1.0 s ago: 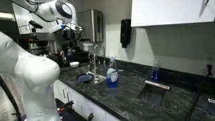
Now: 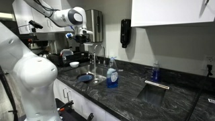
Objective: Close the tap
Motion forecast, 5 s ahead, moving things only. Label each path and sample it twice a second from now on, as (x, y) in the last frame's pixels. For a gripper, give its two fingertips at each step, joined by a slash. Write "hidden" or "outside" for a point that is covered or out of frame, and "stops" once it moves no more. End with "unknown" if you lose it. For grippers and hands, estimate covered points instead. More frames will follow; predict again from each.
black robot gripper: (85, 50)/(80, 51) (91, 53)/(85, 54) (97, 55)/(90, 56) (102, 57)/(96, 58) (108, 58)/(102, 59) (111, 59)/(105, 60) (111, 59)/(107, 60) (111, 60)/(108, 61) (112, 61)/(109, 62) (113, 62)/(110, 63) (114, 63)/(112, 63)

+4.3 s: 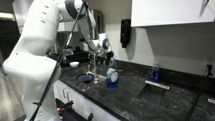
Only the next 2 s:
black robot gripper: (112, 62)/(109, 63) (113, 62)/(111, 63) (115, 63)/(112, 64) (116, 63)/(114, 64) (115, 58)/(113, 59)

